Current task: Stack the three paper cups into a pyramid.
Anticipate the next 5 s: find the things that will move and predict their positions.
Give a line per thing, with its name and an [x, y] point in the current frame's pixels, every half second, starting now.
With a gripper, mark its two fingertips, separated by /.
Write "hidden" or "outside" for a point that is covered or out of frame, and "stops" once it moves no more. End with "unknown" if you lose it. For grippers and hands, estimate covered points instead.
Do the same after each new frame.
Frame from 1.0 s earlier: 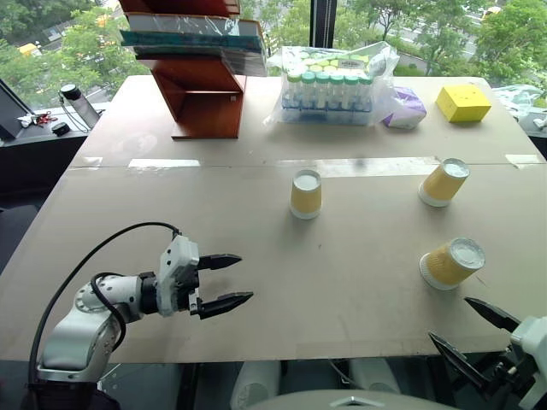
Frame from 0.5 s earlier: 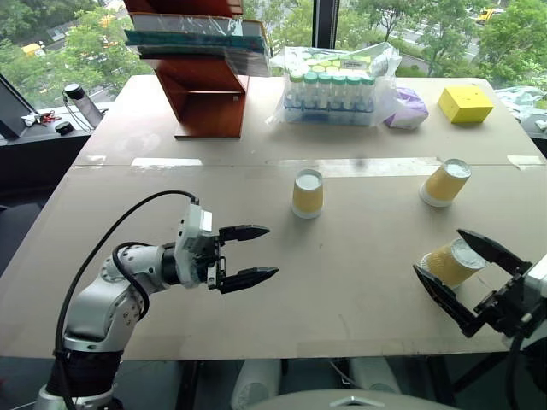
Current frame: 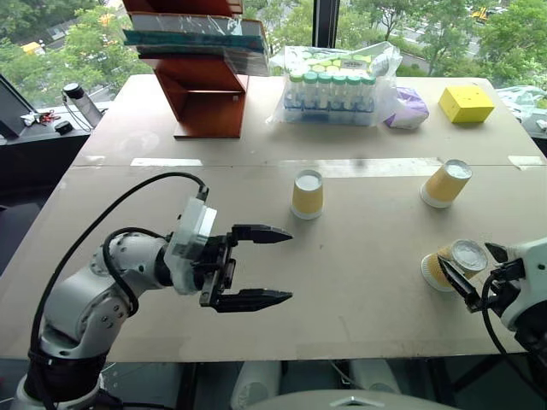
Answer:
yellow paper cup: [452, 264] [452, 264] [428, 241] [376, 235] [351, 238] stops
yellow paper cup: [305, 195] [305, 195] [305, 195] [305, 195] [305, 195] [305, 195] [305, 195] [305, 197] [306, 200] [306, 203] [302, 238]
left gripper: [293, 237]/[292, 295] [288, 248]/[287, 313] [277, 215]/[284, 260] [260, 229]/[264, 270] [246, 245]/[249, 287] [245, 242]/[249, 284] [259, 198]/[272, 229] [282, 183]/[297, 208] [294, 182]/[307, 205] [306, 181]/[316, 202] [303, 214]/[311, 240]
right gripper: [485, 243]/[437, 255] [471, 244]/[436, 252] [445, 223]/[416, 234] [389, 212]/[366, 231] [359, 213]/[341, 235] [356, 212]/[337, 232] [374, 195]/[349, 234] [408, 204]/[378, 250] [422, 218]/[391, 266] [436, 233]/[403, 282] [432, 232]/[399, 278]

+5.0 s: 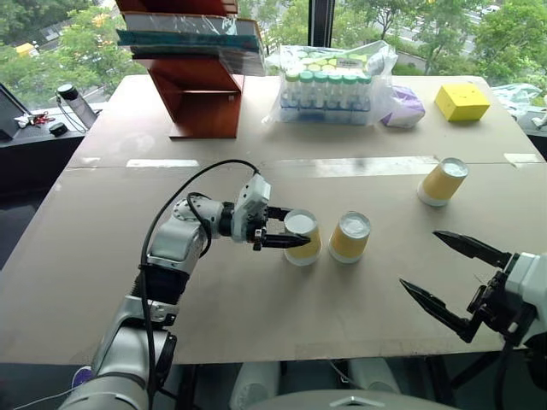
yellow paper cup: [302, 238] [307, 236] [310, 235] [317, 237] [317, 239] [314, 241] stops
yellow paper cup: [443, 182] [443, 182] [443, 182] [443, 182] [443, 182] [443, 182] [443, 182] [432, 175] [421, 168] [369, 180] [343, 208]
left gripper: [303, 214]/[311, 240] [309, 214]/[317, 239] [313, 213]/[320, 239] [319, 215]/[328, 241] [320, 213]/[329, 249] [301, 212]/[305, 250] [277, 213]/[279, 252] [273, 205]/[277, 244] [268, 197]/[274, 236] [253, 192]/[260, 226] [241, 199]/[245, 233]
right gripper: [432, 232]/[399, 278] [434, 233]/[400, 278] [434, 236]/[399, 281] [433, 237]/[399, 283] [432, 237]/[398, 284] [457, 200]/[419, 228] [475, 166]/[437, 177] [459, 156]/[424, 170] [442, 147]/[412, 163] [386, 149]/[361, 181] [355, 175]/[333, 210]

